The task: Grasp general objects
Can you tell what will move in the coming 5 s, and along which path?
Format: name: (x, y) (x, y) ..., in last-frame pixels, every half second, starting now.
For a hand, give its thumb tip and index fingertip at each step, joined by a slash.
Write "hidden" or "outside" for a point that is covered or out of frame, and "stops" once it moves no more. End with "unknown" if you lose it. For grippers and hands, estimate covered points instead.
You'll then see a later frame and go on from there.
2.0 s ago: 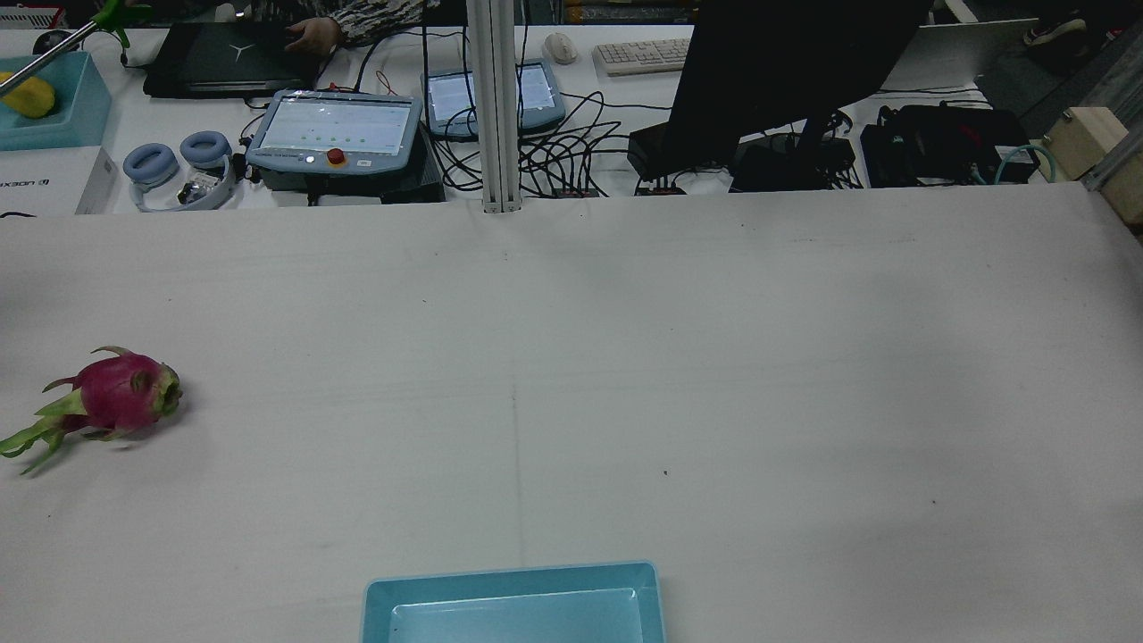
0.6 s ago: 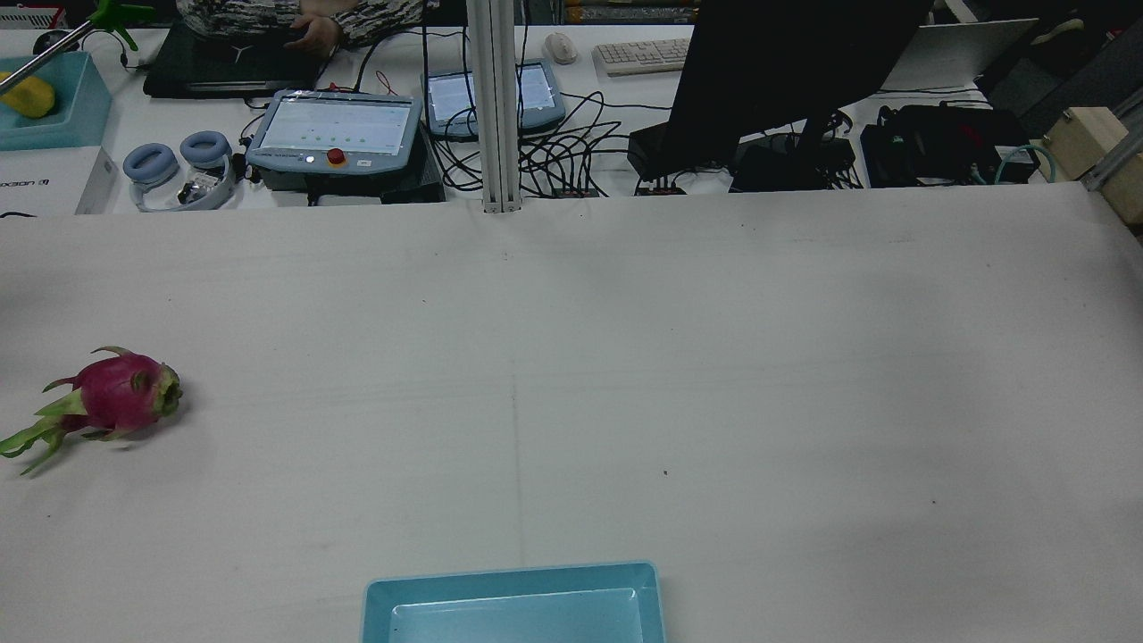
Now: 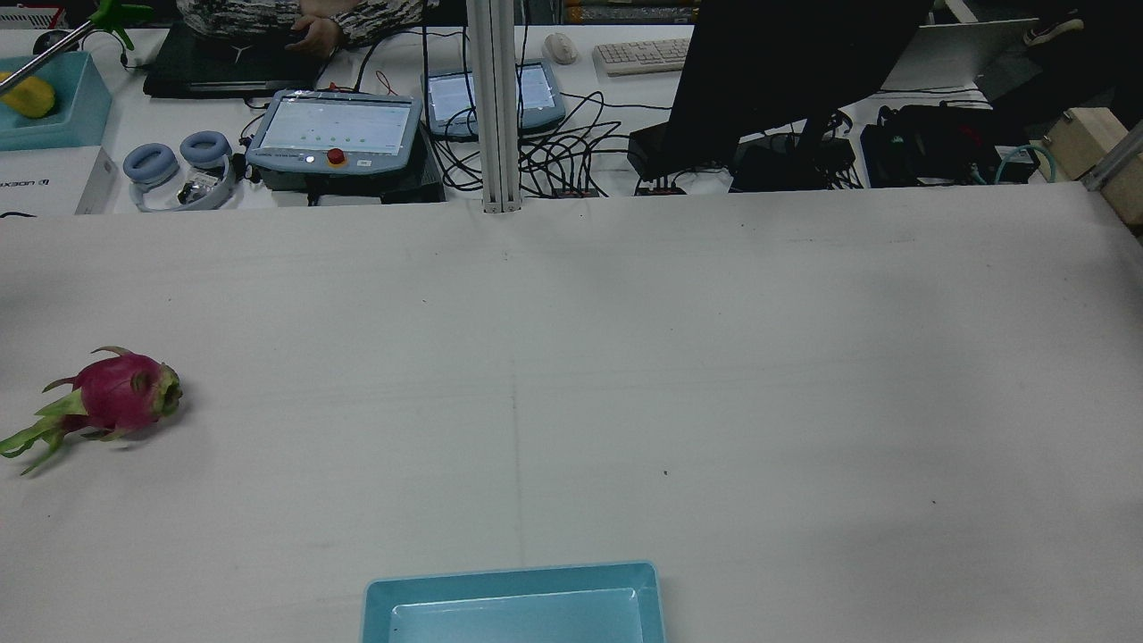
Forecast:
white five-fingered robot hand: outside outside outside outside outside outside (40, 449)/(170, 304) (64, 451)/(180, 337) (66, 452)/(175, 357) (62, 453)/(165, 373) (57, 455)/(157, 385)

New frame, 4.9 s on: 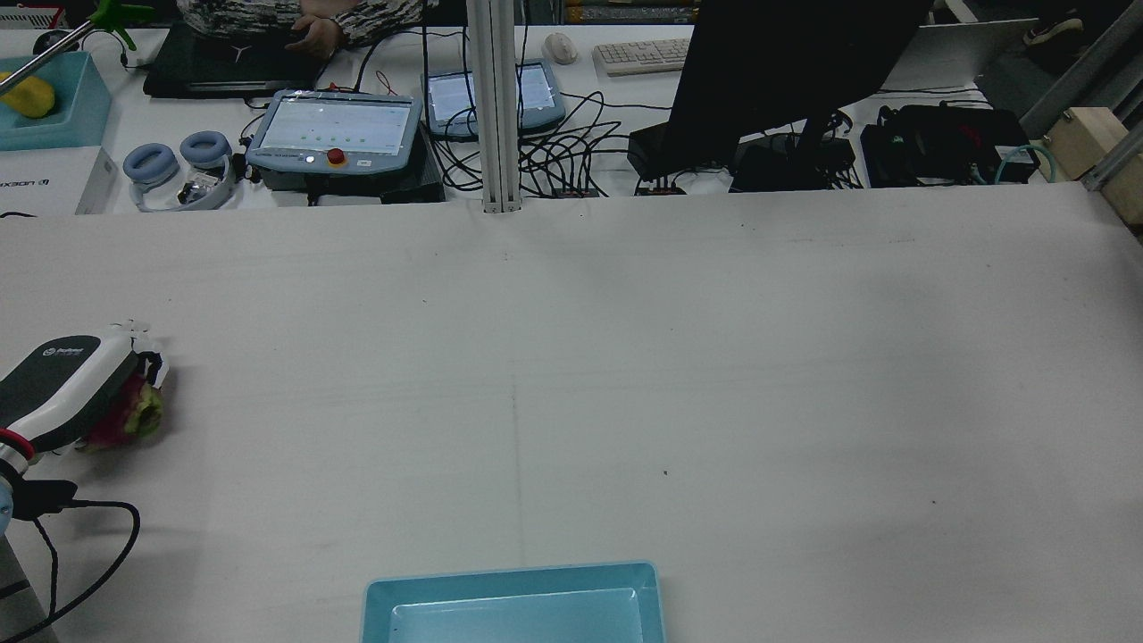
pink dragon fruit: (105, 405) (104, 401) (132, 405) (194, 420) (267, 425) (355, 508) (443, 592) (497, 641) (517, 641) (557, 638) (560, 636)
white five-fingered robot hand: (59, 454)/(157, 386) (51, 458)/(154, 381) (64, 469)/(184, 385) (111, 471)/(242, 399) (176, 458)/(309, 403) (269, 531)/(403, 498) (363, 605)/(497, 593) (420, 641)/(578, 641) (413, 641)/(566, 641) (390, 641)/(530, 641) (269, 507)/(386, 453)

